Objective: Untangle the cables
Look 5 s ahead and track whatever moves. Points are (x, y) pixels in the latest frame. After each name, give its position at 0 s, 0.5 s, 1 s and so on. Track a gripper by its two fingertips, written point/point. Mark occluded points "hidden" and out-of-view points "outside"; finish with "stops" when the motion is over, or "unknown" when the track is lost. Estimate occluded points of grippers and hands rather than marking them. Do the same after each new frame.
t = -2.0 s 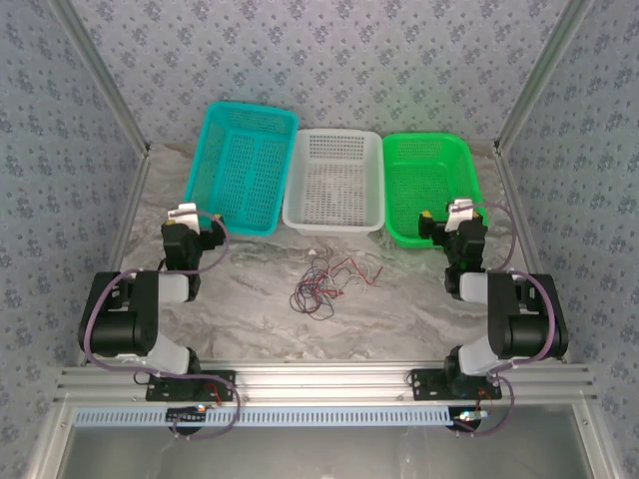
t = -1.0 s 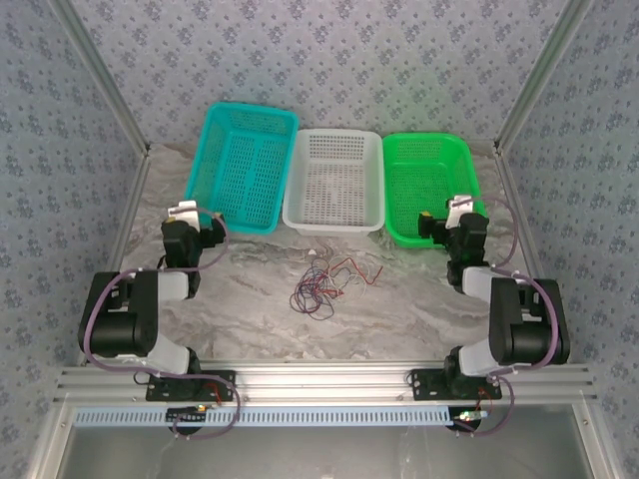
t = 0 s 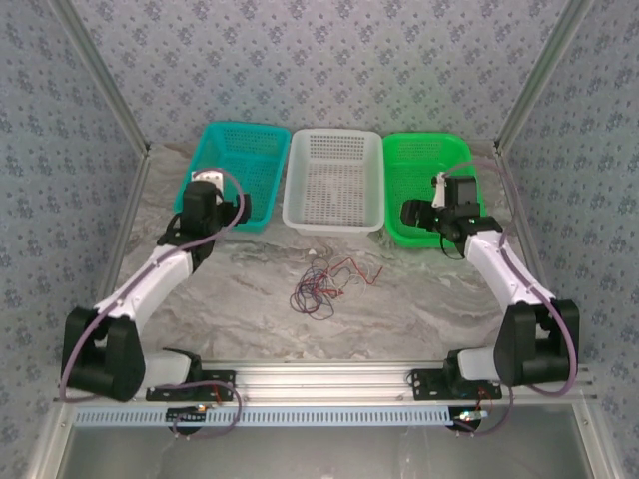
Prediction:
red cable: (348, 272) (348, 272) (348, 272) (349, 272) (349, 272) (343, 265) (332, 253) (336, 254) (340, 255) (339, 246) (334, 237)
robot's left gripper: (205, 198)/(241, 197) (230, 214)/(254, 214) (242, 227)/(264, 228) (235, 224)/(263, 225) (240, 223)/(269, 224) (242, 221)/(271, 222) (288, 229)/(311, 241) (322, 231)/(339, 246) (332, 242)/(332, 242) (329, 233)/(329, 233) (327, 231)/(327, 231)
robot's right gripper: (407, 210)/(433, 215) (403, 223)/(428, 230) (404, 225)/(429, 231) (367, 258)/(390, 253) (358, 279)/(369, 275) (361, 265)/(361, 265) (345, 254)/(345, 254) (339, 257)/(340, 257) (349, 255)/(349, 255) (358, 253)/(379, 242) (339, 264)/(358, 251)

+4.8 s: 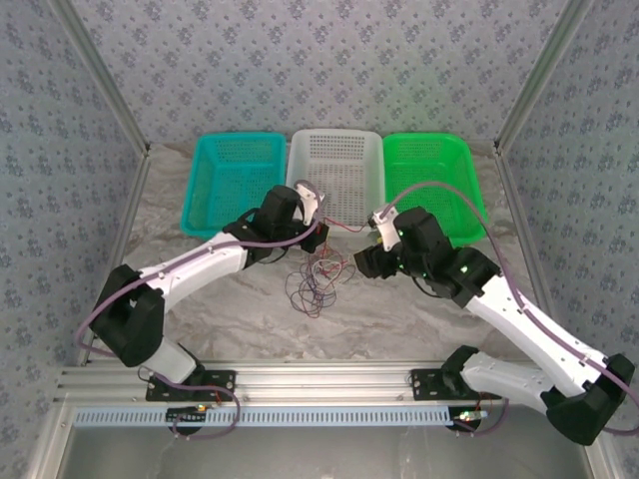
red cable: (334, 237) (334, 237) (330, 230) (324, 226) (318, 224) (317, 226) (317, 229) (318, 228) (320, 225) (314, 213) (309, 206)
red cable: (315, 289) (315, 289) (312, 296) (313, 302) (313, 305) (313, 305) (313, 304) (313, 303) (314, 303) (321, 308) (327, 313)
dark blue cable: (313, 288) (313, 288) (311, 292) (310, 295) (310, 296) (310, 298) (309, 299) (309, 299) (309, 301) (309, 304) (311, 305)
white cable: (334, 270) (334, 270) (334, 271) (331, 272) (329, 272) (328, 273) (327, 274) (326, 274) (328, 276) (336, 282) (343, 285)
robot's left gripper: (327, 230)/(327, 230) (328, 233)/(328, 233) (325, 228)/(325, 228) (317, 209)/(317, 209) (314, 216)/(314, 216) (313, 219)/(313, 219) (310, 219)/(310, 219) (313, 222)/(313, 222) (318, 214)/(318, 214) (309, 202)/(309, 202) (301, 191)/(301, 191)
robot's right gripper: (358, 254)/(379, 243) (322, 265)/(341, 252) (324, 267)/(332, 263) (341, 289)/(346, 287) (338, 275)/(357, 268) (324, 269)/(345, 259) (359, 272)/(384, 264) (315, 269)/(339, 257) (302, 259)/(322, 251) (325, 277)/(331, 275) (331, 289)/(351, 284)

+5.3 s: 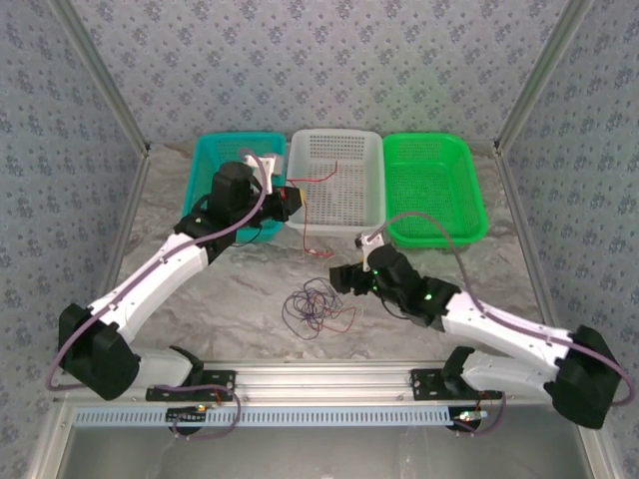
red cable: (309, 206) (319, 217) (321, 225) (314, 215) (307, 209) (311, 213) (321, 225) (325, 228) (329, 231) (334, 233) (338, 237)
robot's left gripper: (302, 194)/(302, 194) (313, 204)/(313, 204) (315, 211)/(315, 211) (308, 199)/(308, 199) (300, 206)/(300, 206) (302, 205)/(302, 205) (314, 220)/(314, 220) (316, 220)/(316, 220) (323, 224)/(323, 224) (328, 231)/(328, 231) (333, 239)/(333, 239)
robot's right gripper: (334, 268)/(360, 261) (328, 250)/(349, 245) (297, 264)/(311, 258) (303, 263)/(304, 263) (321, 261)/(322, 261) (326, 263)/(353, 252) (330, 219)/(353, 214) (326, 220)/(346, 215) (320, 204)/(340, 207) (330, 191)/(341, 194) (334, 191)/(335, 191)

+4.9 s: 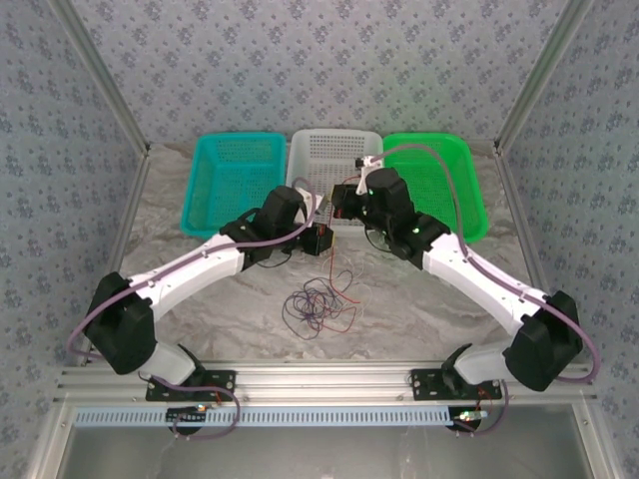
red cable: (337, 237) (342, 242) (365, 219) (349, 196) (338, 186) (332, 184) (323, 179) stops
robot's left gripper: (333, 238)/(333, 238) (336, 254)/(336, 254) (322, 236)/(337, 243) (282, 220)/(307, 226) (274, 224)/(299, 228) (274, 224)/(299, 229) (278, 236)/(302, 241) (294, 261)/(315, 269) (279, 249)/(302, 251) (276, 249)/(298, 249) (271, 250)/(294, 249)
robot's right gripper: (334, 190)/(335, 190) (336, 205)/(336, 205) (342, 188)/(343, 188) (333, 149)/(334, 149) (323, 153)/(324, 153) (317, 163)/(336, 167) (332, 169)/(354, 172) (359, 232)/(379, 229) (345, 308)/(366, 289) (343, 320)/(354, 298) (345, 305)/(345, 304)

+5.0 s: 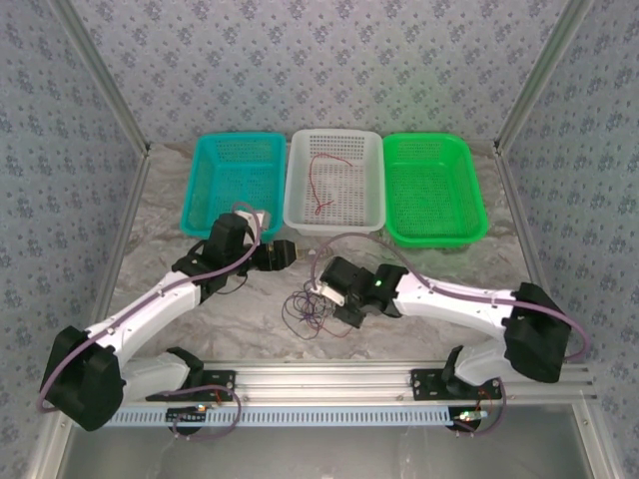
red cable: (329, 317) (336, 277) (333, 250) (337, 222) (338, 184) (348, 149) (338, 176) (338, 198) stops
robot's left gripper: (271, 250)/(294, 249) (275, 248)/(297, 248) (302, 238)/(321, 246) (311, 236)/(328, 246) (324, 242)/(340, 253) (290, 240)/(314, 246) (273, 243)/(300, 248) (275, 252)/(300, 258) (299, 285)/(314, 294) (308, 307)/(319, 315) (306, 304)/(306, 304)
robot's right gripper: (345, 305)/(345, 304) (355, 271)/(355, 270) (350, 253)/(351, 253) (363, 194)/(364, 193) (364, 167)/(365, 166) (363, 142)/(364, 142) (345, 163)/(349, 164) (336, 178)/(361, 180) (358, 203)/(387, 202) (372, 214)/(402, 216) (376, 220)/(405, 221)

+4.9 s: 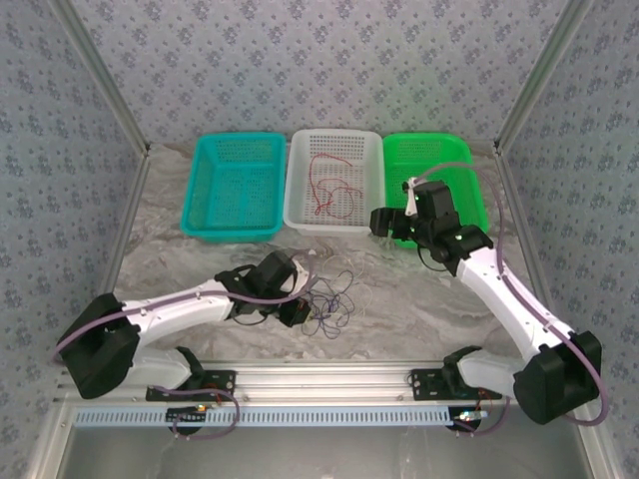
dark blue cable: (323, 304) (329, 296) (329, 293) (329, 289) (328, 285) (323, 279) (318, 271) (314, 257) (310, 247) (309, 245) (313, 248)
robot's left gripper: (307, 314)/(308, 314) (313, 276)/(313, 276) (316, 267)/(316, 267) (315, 258)/(315, 258) (327, 255)/(327, 255) (312, 231)/(312, 231) (301, 202)/(302, 203) (284, 163)/(284, 163) (270, 127)/(270, 127) (262, 114)/(262, 114) (281, 124)/(281, 124)
robot's right gripper: (376, 217)/(407, 219) (349, 240)/(379, 234) (326, 258)/(354, 248) (328, 260)/(355, 252) (324, 263)/(352, 258) (334, 270)/(361, 268) (349, 288)/(375, 288) (352, 290)/(376, 290) (355, 289)/(376, 290) (357, 291)/(375, 290) (350, 298)/(377, 293)

